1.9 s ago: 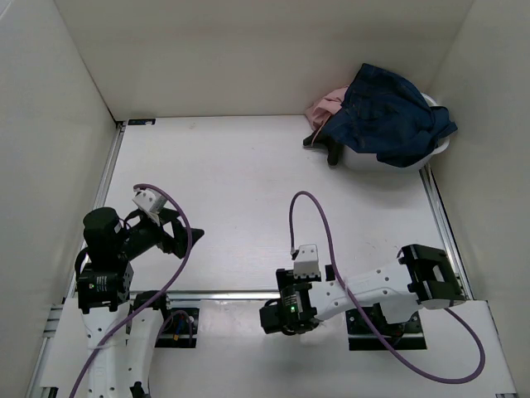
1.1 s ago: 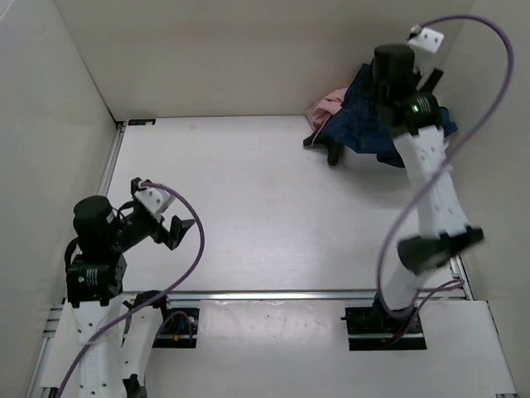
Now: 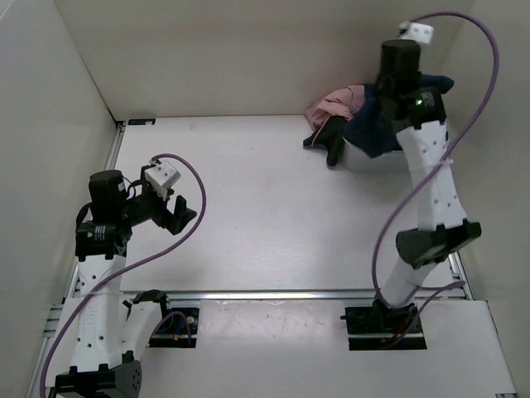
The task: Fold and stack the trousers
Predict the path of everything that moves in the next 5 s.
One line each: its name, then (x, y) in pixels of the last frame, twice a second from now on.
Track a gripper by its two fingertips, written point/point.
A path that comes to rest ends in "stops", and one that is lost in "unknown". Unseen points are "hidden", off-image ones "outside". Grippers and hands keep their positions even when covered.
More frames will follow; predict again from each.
dark blue jeans: (393, 114) (201, 120) (247, 186) (258, 202) (258, 202) (274, 218) (297, 239) (308, 242) (317, 246) (321, 248) (321, 248)
robot's left gripper: (176, 192)/(196, 211) (130, 167)/(163, 177) (132, 170)/(166, 189) (164, 236)/(182, 253) (181, 255)/(191, 267) (182, 260)/(182, 260) (166, 255)/(166, 255) (116, 178)/(116, 178) (184, 246)/(193, 266) (194, 256)/(197, 270) (198, 252)/(198, 253)
robot's right gripper: (389, 86)/(389, 86) (234, 77)/(234, 77) (305, 161)/(328, 162) (273, 179)/(301, 175) (254, 180)/(278, 175) (275, 191)/(275, 191) (349, 224)/(349, 224) (371, 208)/(371, 208) (375, 248)/(375, 248) (379, 254)/(379, 254) (367, 242)/(399, 253)

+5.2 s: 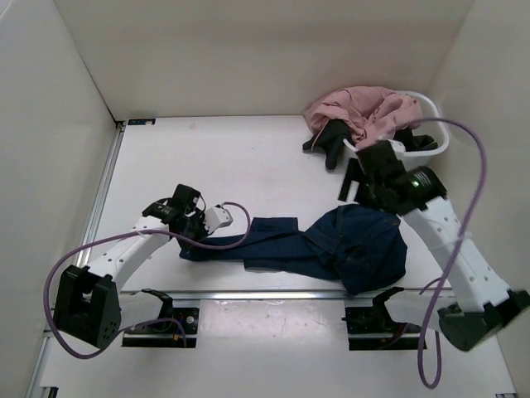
dark blue jeans: (321, 248) (321, 248) (319, 247) (302, 245) (245, 164) (261, 186) (264, 215) (273, 211) (273, 206) (270, 201) (265, 226)
robot's left gripper: (196, 245)/(196, 245) (191, 244)/(191, 245) (191, 246)/(191, 246) (178, 235)/(178, 235) (82, 134)/(82, 134) (86, 191)/(86, 191) (92, 203)/(94, 203) (90, 206)/(109, 210) (116, 243)/(132, 245) (116, 245)/(117, 245) (100, 254)/(101, 254)
robot's right gripper: (343, 196)/(376, 204) (300, 227)/(320, 224) (300, 238)/(319, 236) (316, 223)/(316, 223) (373, 117)/(373, 117) (391, 210)/(391, 210) (402, 186)/(402, 186) (389, 194)/(389, 194) (383, 189)/(383, 189) (359, 169)/(359, 169) (357, 259)/(384, 272)

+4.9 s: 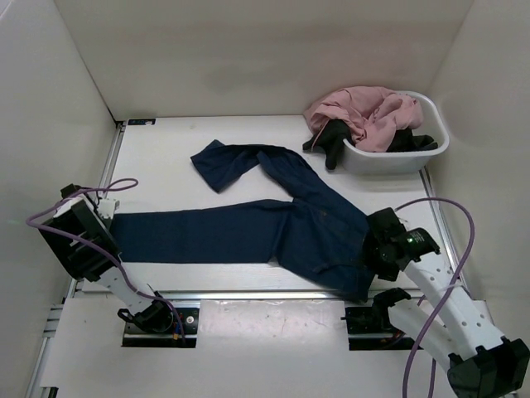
dark blue jeans: (265, 226) (265, 226) (265, 228) (264, 228) (263, 228) (263, 228) (250, 231) (250, 239) (250, 239) (253, 234) (252, 233)
robot's left gripper: (101, 254)/(102, 254) (98, 254)/(99, 254) (94, 258)/(96, 258) (120, 172)/(136, 181) (184, 148)/(199, 157) (204, 167)/(204, 167) (146, 173)/(146, 173) (152, 213)/(152, 213) (149, 213)/(149, 213) (143, 195)/(143, 195) (142, 197)/(142, 197)
robot's right gripper: (359, 266)/(379, 275) (365, 225)/(390, 241) (368, 238)/(368, 239) (368, 220)/(368, 220) (366, 230)/(366, 230) (365, 231)/(365, 231) (337, 247)/(355, 250) (344, 198)/(373, 208) (352, 222)/(374, 237) (374, 216)/(374, 216) (376, 202)/(377, 202)

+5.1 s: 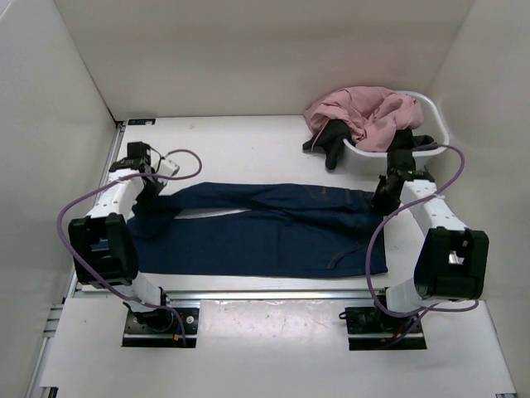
dark blue jeans: (252, 233) (252, 233) (251, 233) (250, 235) (244, 237) (238, 239) (238, 239) (238, 239) (238, 239) (246, 239) (255, 239)
robot's left gripper: (143, 207)/(143, 207) (144, 224)/(144, 224) (144, 221)/(144, 221) (135, 218)/(135, 218) (120, 217)/(120, 217) (123, 223)/(123, 223) (124, 223)/(124, 223) (123, 221)/(123, 221) (121, 216)/(121, 216) (124, 192)/(124, 192) (148, 220)/(155, 225)
robot's right gripper: (372, 210)/(378, 213) (380, 197)/(398, 215) (374, 203)/(385, 213) (368, 198)/(368, 198) (369, 213)/(370, 213) (369, 214)/(378, 236) (357, 221)/(362, 245) (354, 211)/(359, 230) (355, 231)/(356, 237) (375, 201)/(375, 201) (388, 207)/(388, 207)

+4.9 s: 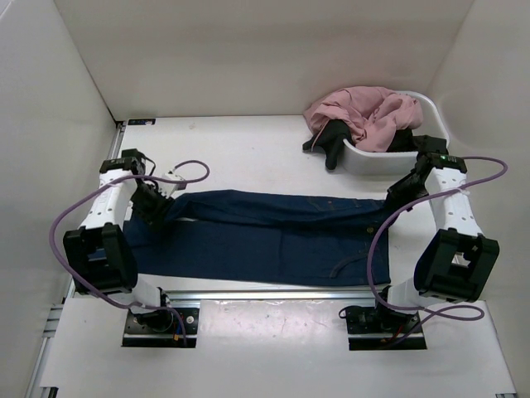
dark blue jeans: (255, 239) (257, 241) (257, 241) (265, 234) (261, 238) (257, 246) (254, 251) (253, 253) (252, 253) stops
robot's left gripper: (153, 225)/(159, 230) (132, 192)/(145, 198) (142, 203)/(148, 209) (120, 175)/(120, 175) (102, 205)/(102, 205) (86, 216)/(86, 216) (88, 247)/(88, 247) (82, 250)/(82, 250) (83, 246)/(83, 246) (69, 191)/(69, 191) (90, 249)/(90, 249)
robot's right gripper: (387, 206)/(387, 206) (391, 213)/(391, 213) (393, 218)/(393, 218) (410, 191)/(410, 191) (400, 212)/(400, 212) (396, 241)/(396, 241) (378, 286)/(378, 286) (372, 270)/(390, 291) (380, 273)/(380, 273) (394, 238)/(394, 238) (379, 238)/(399, 253)

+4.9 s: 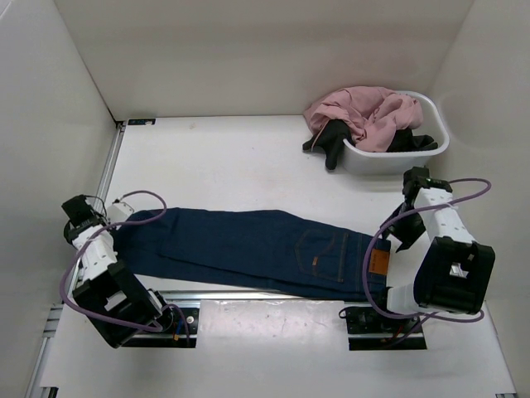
dark blue jeans: (248, 252) (248, 252) (252, 246) (275, 220) (278, 223) (276, 224) stops
robot's left gripper: (89, 245)/(89, 245) (84, 247)/(84, 247) (88, 236)/(88, 236) (125, 200)/(125, 200) (130, 230)/(136, 244) (120, 196)/(132, 204) (122, 212)/(130, 215) (129, 213)/(129, 213) (121, 194)/(121, 194) (110, 188)/(122, 192) (117, 221)/(126, 229)
robot's right gripper: (385, 240)/(397, 250) (366, 258)/(389, 271) (375, 250)/(375, 250) (404, 214)/(404, 214) (410, 226)/(410, 226) (404, 225)/(404, 226) (402, 226)/(402, 226) (402, 227)/(402, 227) (402, 226)/(403, 226) (391, 212)/(420, 219) (320, 204)/(330, 200)

